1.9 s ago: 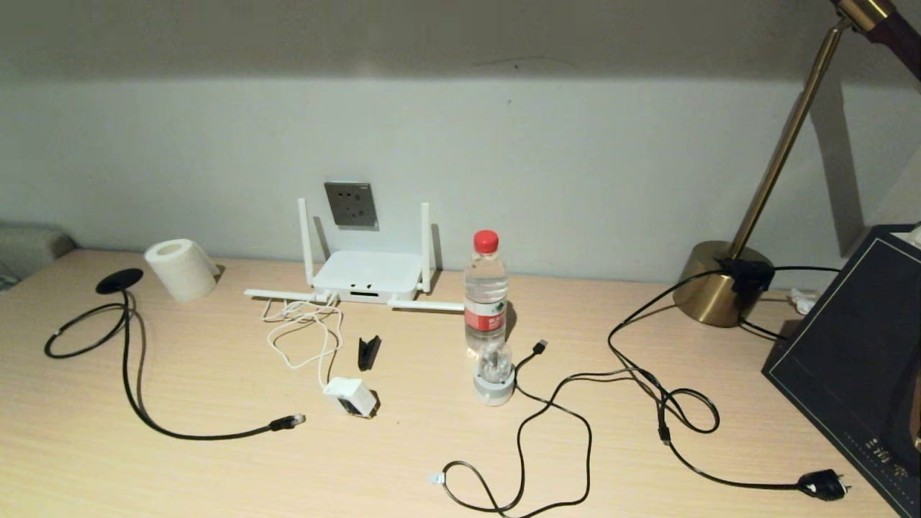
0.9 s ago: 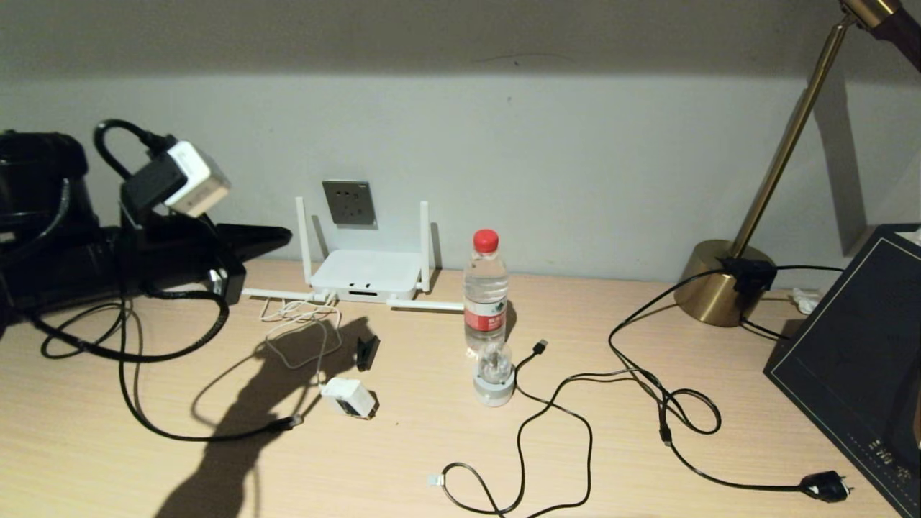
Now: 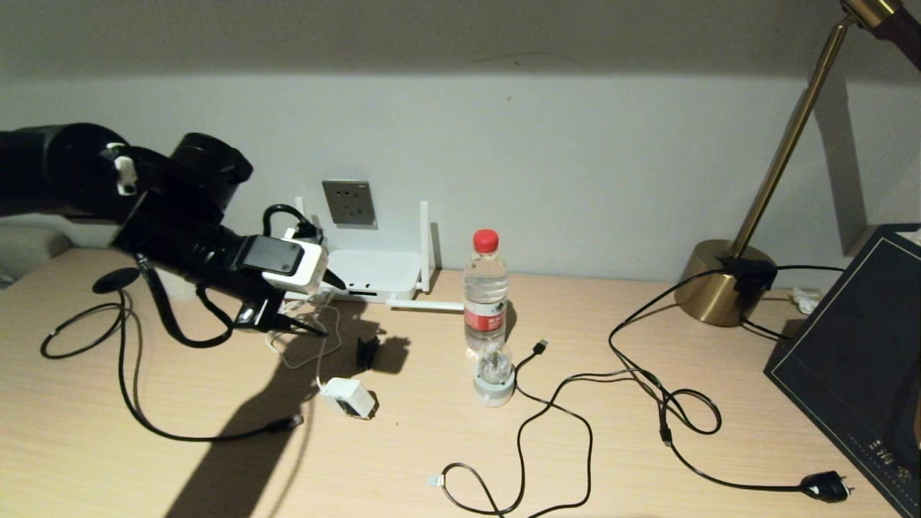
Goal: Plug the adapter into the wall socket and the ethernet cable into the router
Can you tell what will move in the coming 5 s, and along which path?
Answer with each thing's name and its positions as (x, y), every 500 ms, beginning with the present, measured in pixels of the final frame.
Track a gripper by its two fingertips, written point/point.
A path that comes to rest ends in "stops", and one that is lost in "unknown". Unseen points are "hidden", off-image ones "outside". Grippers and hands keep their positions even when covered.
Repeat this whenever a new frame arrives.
white power adapter: (351, 397) (351, 397) (351, 397) (351, 397) (351, 397) (351, 397) (352, 398) (354, 402) (338, 409) (252, 399) (170, 355)
robot's left gripper: (346, 283)/(331, 329) (358, 321)/(325, 384) (361, 348)/(326, 415) (368, 354)/(334, 420) (371, 365)/(338, 433) (373, 367)/(340, 434) (371, 372)/(345, 429) (364, 396)/(356, 413) (365, 403)/(357, 422) (258, 366)/(257, 389) (163, 365)/(174, 381)

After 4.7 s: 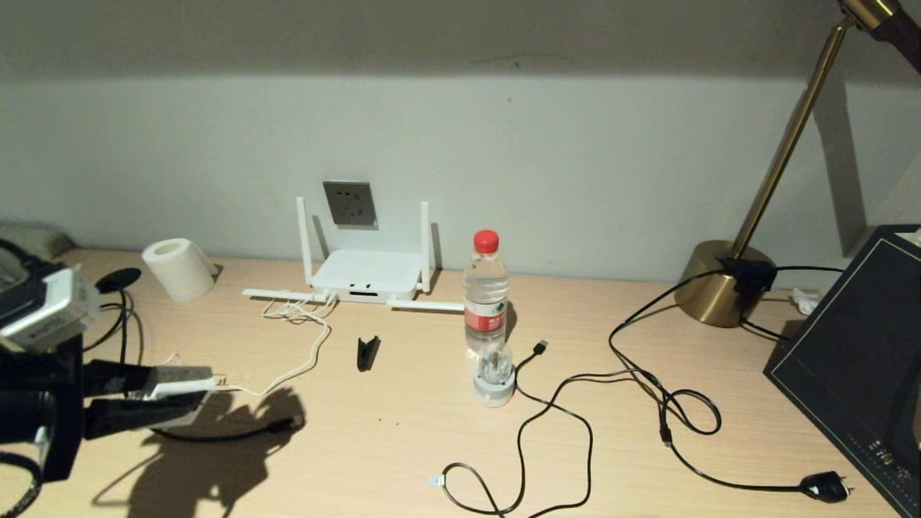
white power adapter: (183, 386) (185, 324) (292, 249) (314, 236) (324, 235) (320, 230) (329, 223) (335, 219) stops
robot's left gripper: (188, 374)/(193, 394) (181, 315)/(194, 329) (292, 250)/(308, 256) (321, 234)/(336, 237) (327, 233)/(341, 236) (327, 225)/(340, 227) (331, 220)/(345, 222) (336, 216)/(349, 219) stops

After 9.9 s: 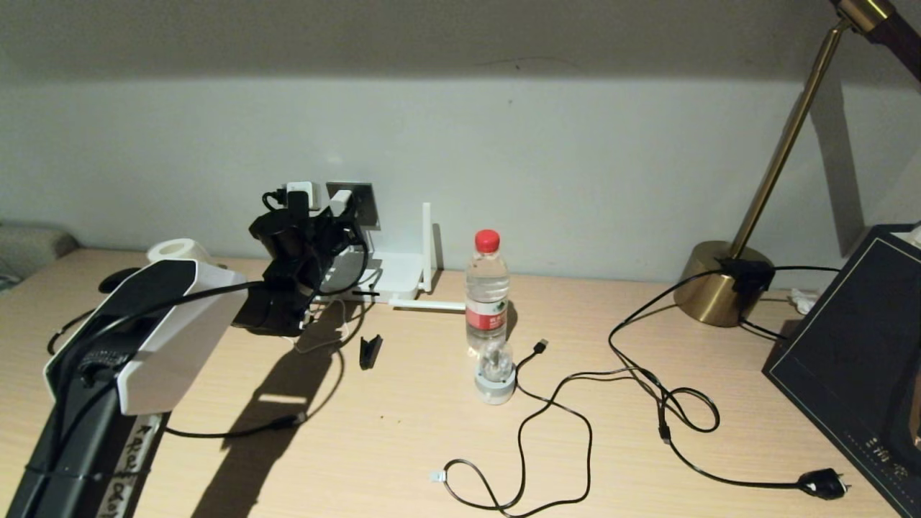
robot's left gripper: (347, 207)/(360, 207) (337, 205)/(371, 206) (329, 204)/(374, 206) (302, 194)/(359, 198) (238, 149)/(313, 173) (250, 342)/(291, 409) (269, 388)/(279, 470) (249, 380)/(223, 460) (282, 378)/(254, 450) (293, 385)/(267, 454) (293, 396)/(274, 446)

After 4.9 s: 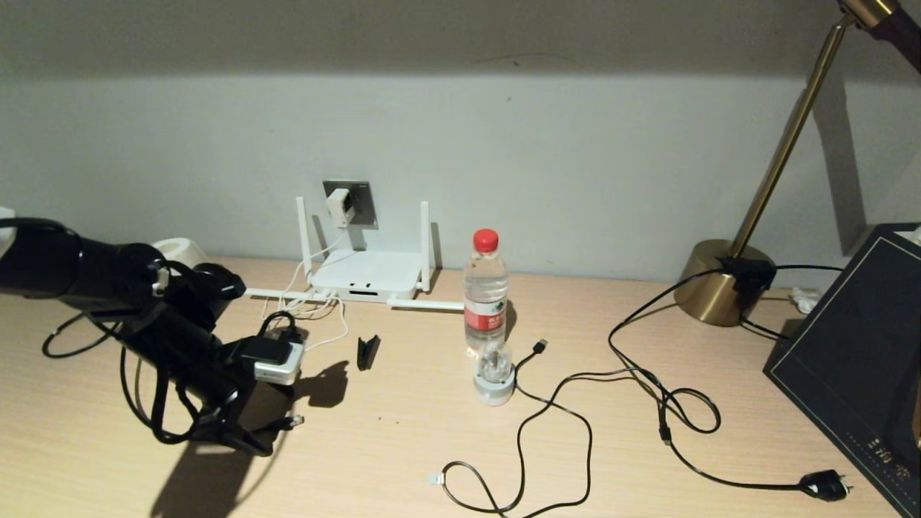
black ethernet cable: (138, 383) (139, 384) (144, 381) (152, 368) (159, 354) (170, 338) (189, 324) (205, 315) (217, 311) (233, 303) (243, 298)
robot's left gripper: (294, 393)/(273, 448) (283, 427)/(282, 429) (291, 404)/(290, 407) (300, 383)/(300, 387) (304, 351)/(304, 355) (312, 313)/(312, 317) (344, 282)/(345, 286) (392, 272)/(393, 275) (411, 268)/(412, 272) (441, 245)/(441, 249) (480, 233)/(481, 237)
robot's right gripper: outside outside outside outside outside outside (912, 306)/(912, 306) (627, 279)/(628, 277) (513, 296)/(542, 280) (479, 272)/(522, 258) (477, 244)/(528, 235)

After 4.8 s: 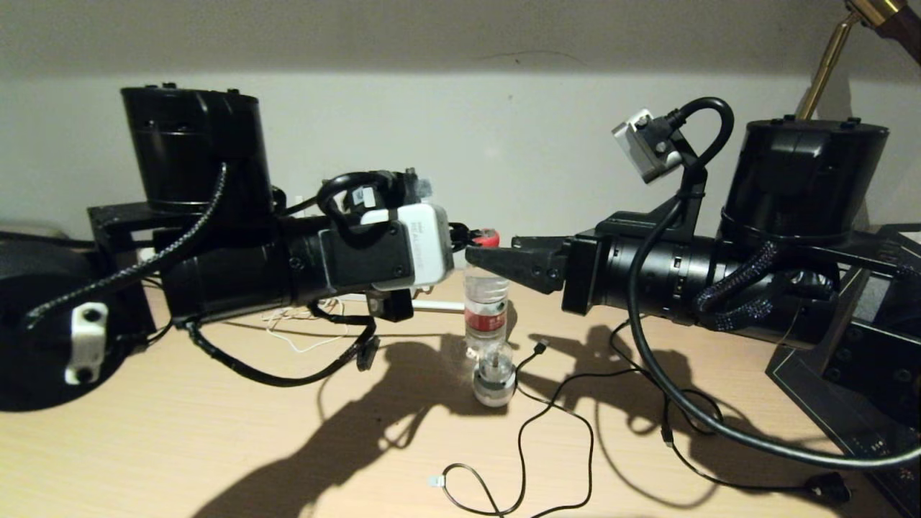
black ethernet cable: (242, 298) (246, 299) (250, 301) (255, 295) (258, 295) (260, 297) (260, 301) (259, 304) (261, 298) (261, 283) (277, 266)
robot's left gripper: (466, 231)/(467, 235) (484, 238)/(484, 242) (484, 240)/(485, 244) (488, 228)/(488, 232) (494, 226)/(495, 231) (501, 230)/(501, 234) (506, 237)/(507, 242) (503, 215)/(506, 268) (469, 183)/(479, 276) (457, 168)/(470, 276) (487, 117)/(498, 236)
robot's right gripper: (472, 255)/(519, 243) (480, 241)/(535, 233) (482, 243)/(538, 234) (482, 244)/(538, 235) (489, 241)/(533, 234) (511, 238)/(516, 237) (512, 240)/(516, 240) (509, 242)/(513, 241) (518, 237)/(521, 238) (513, 197)/(515, 203) (544, 178)/(544, 187)

